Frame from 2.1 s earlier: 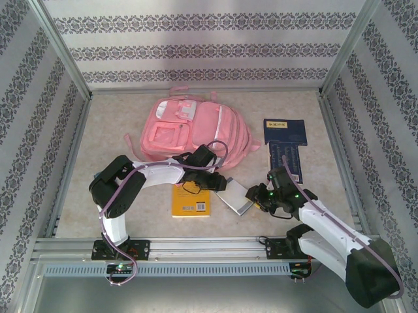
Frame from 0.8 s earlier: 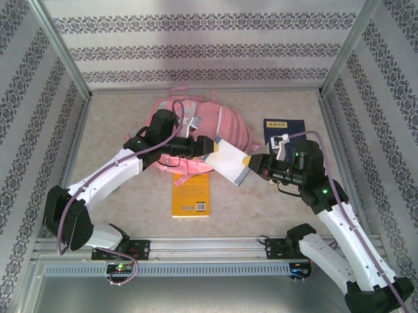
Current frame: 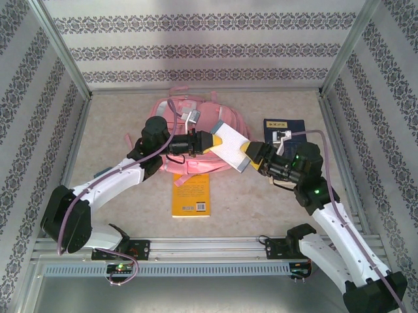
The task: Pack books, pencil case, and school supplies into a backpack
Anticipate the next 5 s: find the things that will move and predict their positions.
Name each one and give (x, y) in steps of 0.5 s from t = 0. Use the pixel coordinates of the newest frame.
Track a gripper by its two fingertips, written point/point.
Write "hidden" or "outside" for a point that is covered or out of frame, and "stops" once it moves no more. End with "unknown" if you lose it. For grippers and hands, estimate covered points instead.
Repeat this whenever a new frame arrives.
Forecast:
white notebook with grey edges: (231, 146) (232, 143) (245, 144) (251, 152) (258, 159) (263, 166) (263, 166) (263, 167) (256, 162) (243, 153) (230, 145)
robot's left gripper: (221, 144)/(222, 143) (221, 142)/(221, 141) (217, 132)/(222, 129) (219, 127)/(226, 126) (220, 128)/(226, 126) (214, 126)/(221, 124) (224, 132)/(230, 130) (227, 131)/(227, 131) (211, 112)/(211, 112) (208, 113)/(208, 113) (208, 107)/(208, 107)
robot's right gripper: (240, 149)/(244, 156) (238, 149)/(238, 150) (252, 149)/(254, 150) (269, 161)/(271, 162) (267, 168)/(269, 169) (264, 170)/(266, 171) (263, 172)/(265, 173) (263, 172)/(265, 173) (266, 166)/(268, 167) (235, 146)/(236, 147) (225, 141)/(227, 142)

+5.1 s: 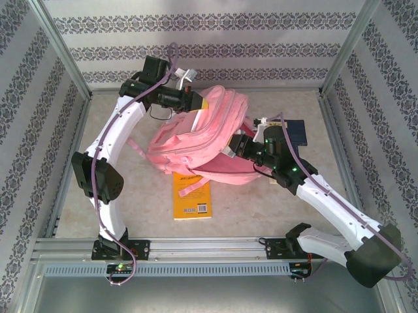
pink backpack: (201, 137) (201, 137) (201, 135) (196, 132) (201, 136) (206, 140) (207, 146) stops
small teal wallet: hidden hidden hidden hidden hidden hidden hidden (106, 181) (106, 181) (105, 175) (105, 171)
robot's left gripper: (208, 106)/(208, 106) (209, 106)/(209, 106) (210, 105)/(210, 105) (208, 103)/(208, 103) (205, 104)/(205, 103) (204, 109)/(205, 108) (215, 129)/(223, 127) (125, 127)/(144, 116) (98, 183)/(112, 164) (100, 174)/(114, 159) (104, 171)/(113, 162)
robot's right gripper: (227, 140)/(229, 141) (220, 146)/(222, 147) (197, 132)/(201, 134) (187, 123)/(200, 132) (202, 125)/(216, 132) (242, 125)/(260, 134) (254, 139)/(276, 146) (246, 149)/(270, 152) (235, 159)/(259, 158) (232, 161)/(255, 162) (233, 159)/(255, 159)

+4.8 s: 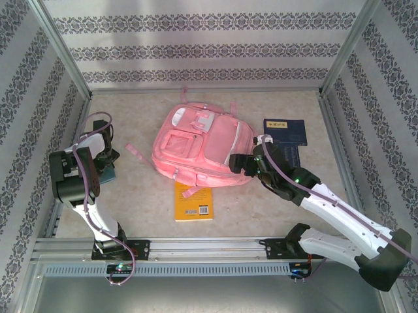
small teal wallet: (104, 171) (106, 171) (112, 173) (112, 173) (112, 173) (113, 174) (129, 166) (160, 151) (209, 147) (216, 146) (219, 147)
robot's left gripper: (102, 172)/(113, 161) (107, 172)/(111, 168) (106, 174)/(116, 166) (108, 178)/(130, 168) (115, 176)/(124, 173) (120, 173)/(121, 172) (122, 158)/(123, 158) (163, 156)/(164, 156) (203, 159)/(204, 159) (213, 152)/(213, 153) (217, 155)/(217, 156)
robot's right gripper: (232, 159)/(255, 159) (234, 161)/(257, 161) (233, 160)/(255, 159) (229, 161)/(252, 159) (232, 161)/(254, 159) (235, 160)/(257, 158) (229, 164)/(248, 161) (222, 157)/(239, 155) (243, 140)/(255, 150) (233, 145)/(239, 153) (222, 145)/(226, 150)

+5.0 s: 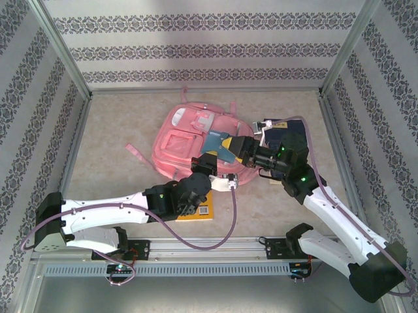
pink backpack: (206, 145) (208, 145) (209, 145) (210, 145) (212, 145) (213, 145) (210, 143) (202, 140) (201, 141) (198, 139) (183, 136)
small teal wallet: (219, 147) (243, 151) (268, 155) (284, 158) (286, 159) (288, 161) (285, 159) (242, 148) (229, 147) hidden hidden
robot's left gripper: (217, 155)/(217, 156) (218, 152)/(219, 163) (203, 115)/(217, 130) (229, 139)/(241, 144) (234, 144)/(244, 145) (240, 145)/(240, 145) (223, 122)/(223, 122) (199, 113)/(199, 113) (201, 114)/(201, 114) (192, 107)/(192, 107) (180, 103)/(180, 103)
robot's right gripper: (222, 145)/(226, 150) (227, 147)/(227, 147) (262, 149)/(264, 150) (289, 158)/(291, 160) (290, 161)/(292, 162) (288, 161)/(290, 163) (285, 159)/(286, 160) (245, 147)/(247, 147) (215, 143)/(216, 144) (180, 133)/(191, 137) (177, 136)/(195, 140)

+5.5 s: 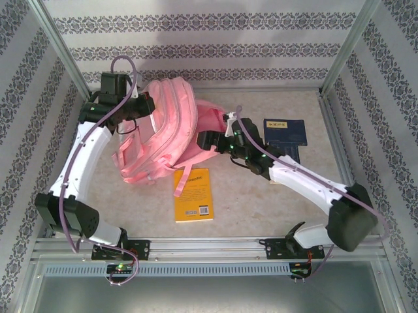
pink backpack: (167, 132) (163, 135) (158, 138) stops
yellow book: (193, 195) (193, 195) (193, 195) (193, 195) (194, 195) (197, 194) (201, 194) (202, 194) (199, 193) (197, 191) (197, 189)
robot's left gripper: (155, 104)/(155, 103) (164, 119)/(174, 115) (166, 174)/(179, 167) (171, 195)/(184, 189) (178, 201)/(189, 196) (184, 200)/(192, 197) (187, 198)/(194, 195) (192, 193)/(197, 190) (194, 193)/(195, 193) (192, 188)/(192, 188) (192, 187)/(192, 186)
robot's right gripper: (197, 137)/(215, 138) (211, 154)/(230, 154) (210, 179)/(229, 180) (205, 188)/(223, 192) (204, 189)/(218, 194) (206, 189)/(217, 195) (207, 191)/(217, 194) (207, 191)/(217, 194) (206, 190)/(217, 194) (206, 186)/(220, 192) (200, 187)/(211, 194)

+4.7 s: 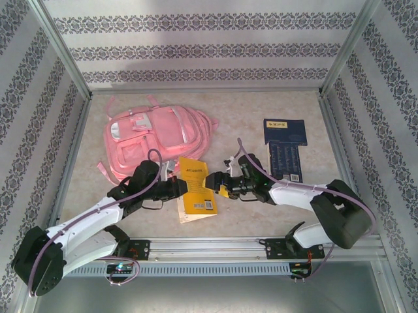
yellow book: (197, 190) (197, 189) (198, 191) (207, 183) (217, 176) (218, 174) (216, 171) (213, 163) (205, 141) (210, 140) (212, 139)
robot's left gripper: (191, 188)/(192, 188) (191, 187)/(192, 187) (188, 193)/(189, 193) (174, 193)/(187, 191) (179, 183)/(194, 180) (200, 171)/(205, 171) (208, 171)/(208, 171) (204, 164)/(204, 165) (200, 145)/(200, 145) (207, 146)/(207, 146) (205, 144)/(206, 143)
robot's right gripper: (202, 186)/(214, 192) (197, 189)/(206, 196) (197, 192)/(201, 196) (207, 192)/(208, 193) (222, 182)/(223, 182) (221, 180)/(222, 180) (221, 177)/(221, 177) (229, 170)/(232, 165) (233, 160)/(234, 159) (225, 155)/(225, 156) (223, 154)/(223, 155)

